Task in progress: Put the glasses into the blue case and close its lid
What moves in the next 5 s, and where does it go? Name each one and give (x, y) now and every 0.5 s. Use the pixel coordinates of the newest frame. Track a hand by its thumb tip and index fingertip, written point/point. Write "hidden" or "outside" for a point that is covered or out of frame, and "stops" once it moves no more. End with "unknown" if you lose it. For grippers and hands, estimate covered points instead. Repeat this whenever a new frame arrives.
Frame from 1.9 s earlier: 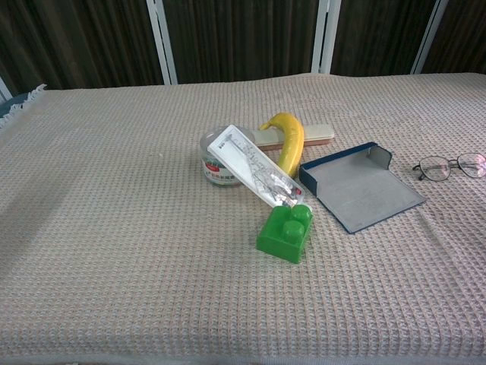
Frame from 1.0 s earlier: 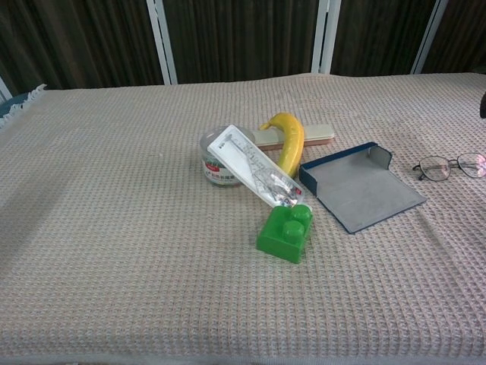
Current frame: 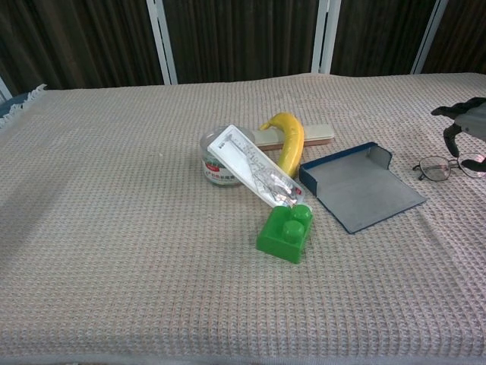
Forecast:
thin-framed glasses: (452, 167) (453, 168) (453, 166) (427, 163) (378, 169) (352, 176) (349, 173) (347, 174) stops
five-fingered robot hand: (462, 163)/(456, 156) (455, 165)/(455, 161) (453, 163)/(454, 159) (427, 159)/(428, 156) (380, 165)/(381, 163) (352, 172)/(353, 170) (349, 168)/(349, 166) (353, 168)/(349, 165) (388, 194)/(368, 171) (403, 215)/(378, 187) (396, 216)/(379, 198)

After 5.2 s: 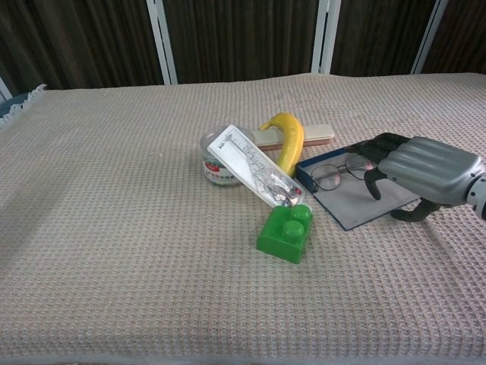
thin-framed glasses: (343, 172) (337, 169) (334, 166) (333, 166) (346, 185) (360, 204) hidden hidden hidden hidden hidden
blue glasses case: (356, 184) (346, 174) (339, 169) (339, 169) (355, 187) (370, 203) (366, 200) (357, 195) (350, 189) stops
five-fingered robot hand: (392, 213)/(378, 198) (378, 193)/(374, 186) (369, 181)/(367, 177) (366, 181)/(365, 177) (382, 195)/(380, 189) (396, 203)/(393, 197) (381, 183)/(379, 179) (365, 175)/(363, 170) (356, 168)/(354, 163) (353, 161)/(347, 160) (359, 174)/(332, 141)

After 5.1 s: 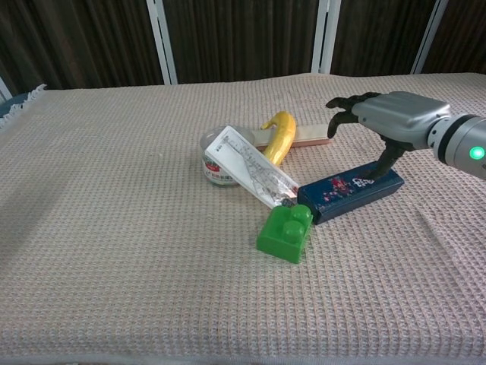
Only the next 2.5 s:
five-fingered robot hand: (360, 176)/(330, 137) (376, 200)/(330, 155) (366, 207)/(331, 173) (360, 197)/(328, 163) (369, 189)/(323, 136) outside

